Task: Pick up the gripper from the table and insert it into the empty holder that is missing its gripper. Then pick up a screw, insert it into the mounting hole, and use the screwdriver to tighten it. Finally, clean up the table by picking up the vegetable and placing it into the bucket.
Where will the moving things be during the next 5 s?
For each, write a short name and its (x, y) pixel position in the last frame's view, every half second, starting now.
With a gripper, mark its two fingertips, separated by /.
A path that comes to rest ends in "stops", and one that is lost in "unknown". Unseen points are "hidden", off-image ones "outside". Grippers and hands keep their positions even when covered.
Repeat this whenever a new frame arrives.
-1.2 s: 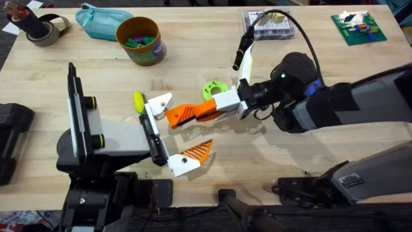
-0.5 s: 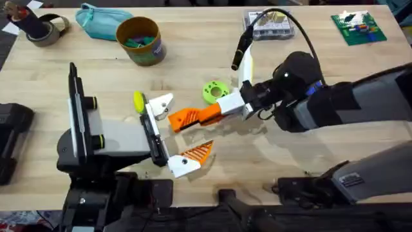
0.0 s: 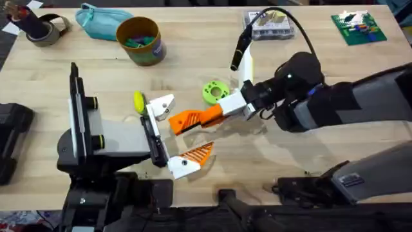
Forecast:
orange ribbed gripper finger: (187, 121) (185, 114) (185, 114) (186, 115) (187, 114) (187, 112) (187, 111) (186, 109) (185, 108) stops
robot's right gripper: (207, 121)/(207, 121) (205, 115)/(205, 115) (204, 115)/(204, 115) (206, 118)/(206, 118) (206, 115)/(206, 115) (206, 114)/(206, 114) (206, 113)/(206, 113) (205, 112)/(205, 112) (205, 109)/(205, 109) (203, 109)/(203, 109) (201, 108)/(201, 108)

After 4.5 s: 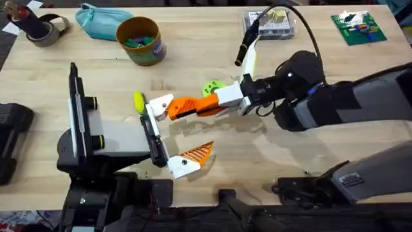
orange ribbed gripper finger: (185, 106) (183, 105) (182, 105) (179, 104) (176, 102) (173, 101) (173, 102) (174, 103) (174, 104) (177, 108) (177, 108)
robot's right gripper: (203, 109)/(203, 109) (201, 108)/(201, 108) (199, 108)/(199, 108) (189, 108)/(189, 108) (186, 104)/(186, 104) (183, 101)/(183, 101) (184, 102)/(184, 102) (186, 104)/(186, 104) (186, 104)/(186, 104) (179, 99)/(183, 110) (180, 98)/(184, 109)

